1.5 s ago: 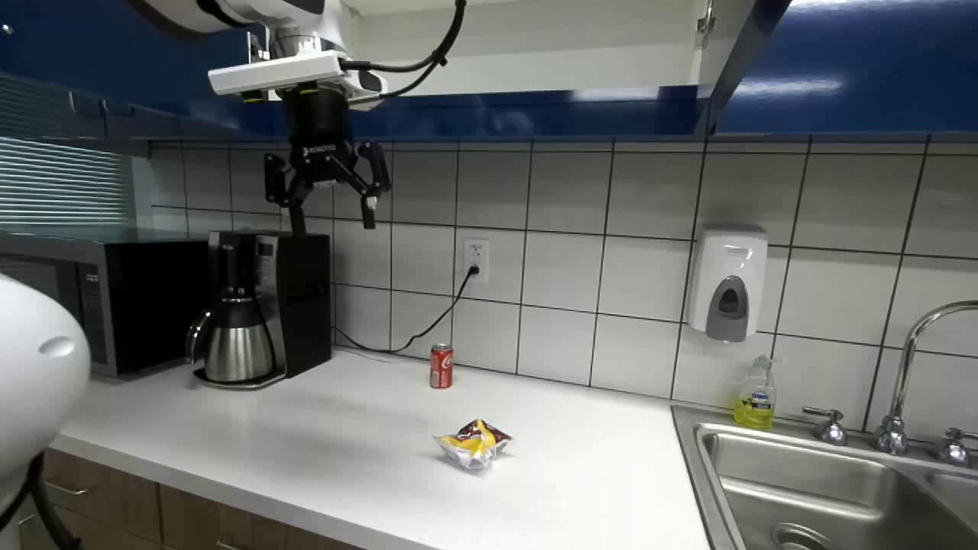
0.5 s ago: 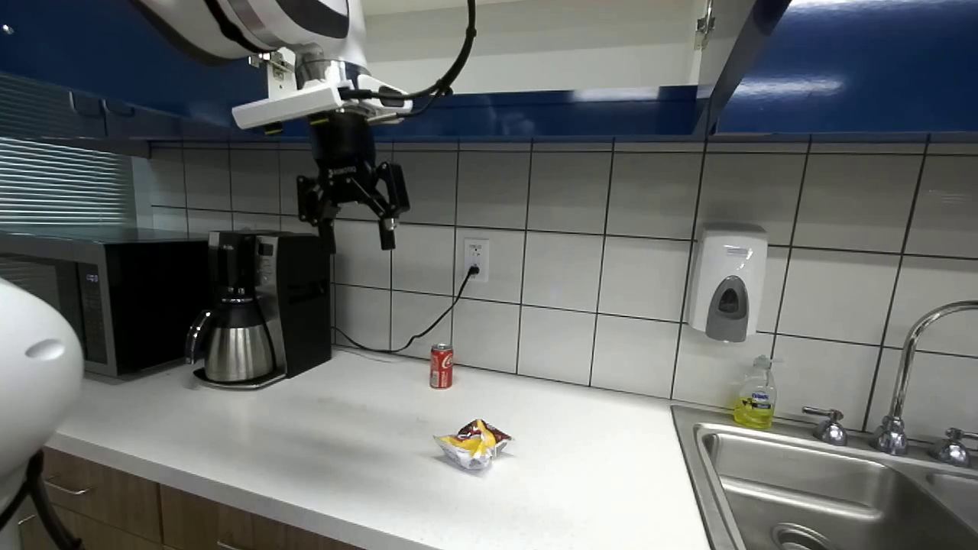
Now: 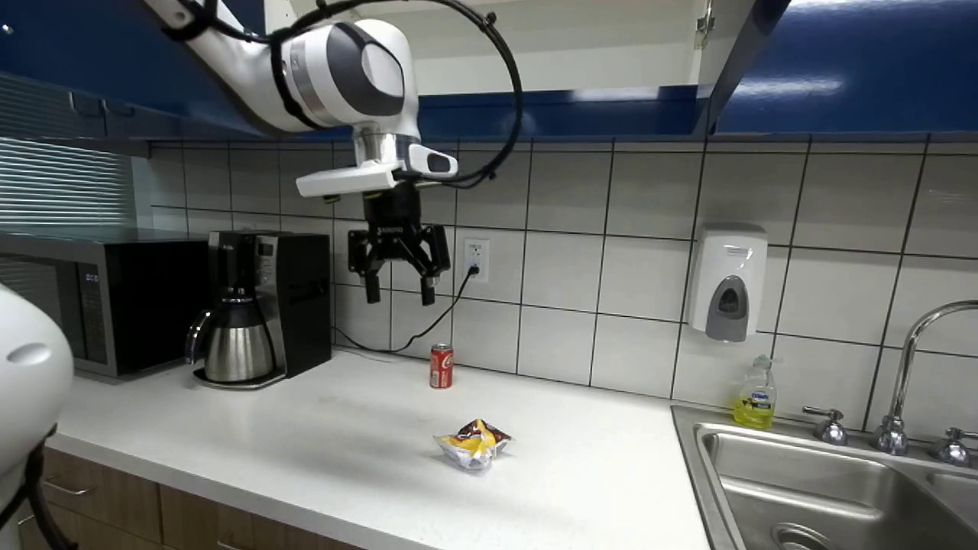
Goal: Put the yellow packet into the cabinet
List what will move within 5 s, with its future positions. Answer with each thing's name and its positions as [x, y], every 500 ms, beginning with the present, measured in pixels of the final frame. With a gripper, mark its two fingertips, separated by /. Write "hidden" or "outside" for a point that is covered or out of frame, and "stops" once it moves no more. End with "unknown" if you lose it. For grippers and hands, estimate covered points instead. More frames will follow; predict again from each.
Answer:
gripper: [429, 304]/[377, 303] [455, 352]/[406, 349] [475, 375]/[429, 371] [486, 393]/[442, 388] [490, 406]/[447, 400] [492, 419]/[449, 413] [495, 427]/[452, 420] [496, 430]/[454, 424] [493, 434]/[460, 429] [481, 437]/[473, 435] [477, 436]/[477, 436]

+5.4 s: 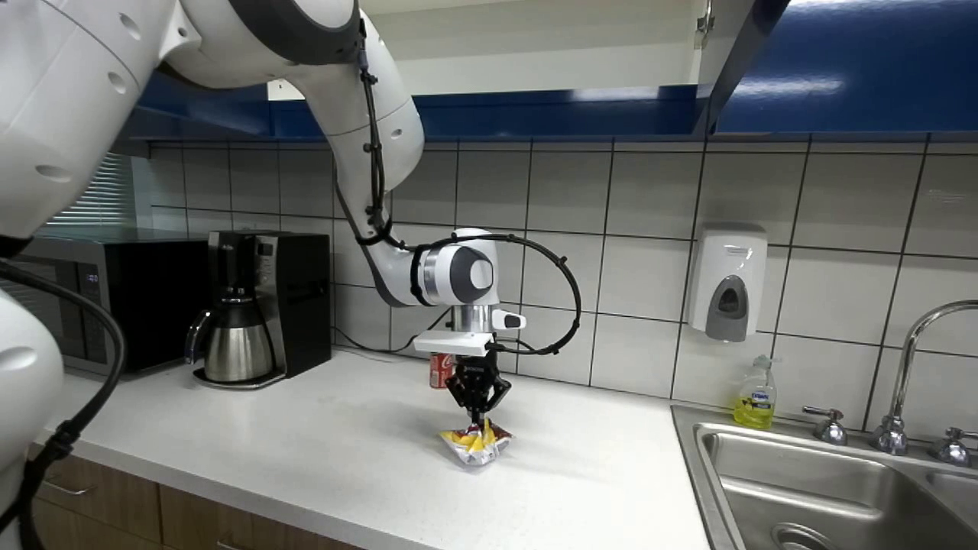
yellow snack packet: [477, 443] [475, 413] [464, 390] [439, 380] [393, 371] [366, 295] [357, 197] [357, 122] [362, 55] [380, 28] [406, 47]
gripper: [479, 432]/[478, 431] [477, 405]/[477, 405] [470, 377]/[470, 377] [444, 370]/[444, 370] [399, 358]/[399, 358] [372, 284]/[371, 284] [356, 185]/[356, 185] [359, 106]/[358, 107] [363, 37]/[362, 37] [382, 11]/[381, 11] [407, 35]/[407, 36]

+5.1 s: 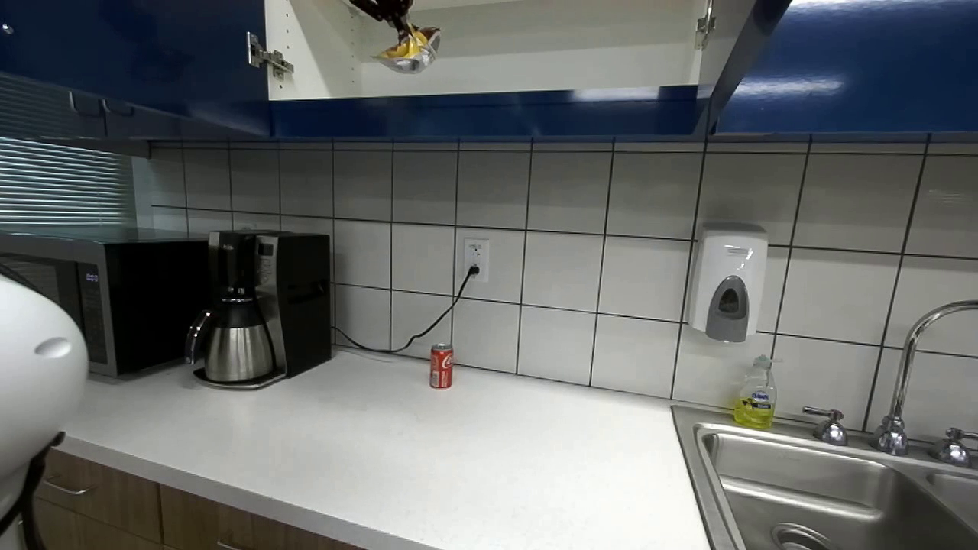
yellow snack packet: [410, 50] [424, 65] [432, 84] stops
gripper: [410, 39]/[409, 39] [424, 55]/[423, 55] [432, 76]/[432, 76] [444, 74]/[424, 80] [450, 50]/[413, 63] [444, 24]/[406, 38] outside/[383, 12] [406, 9]/[360, 26] [384, 73]/[335, 91] [373, 146]/[319, 162] [360, 194]/[300, 209]

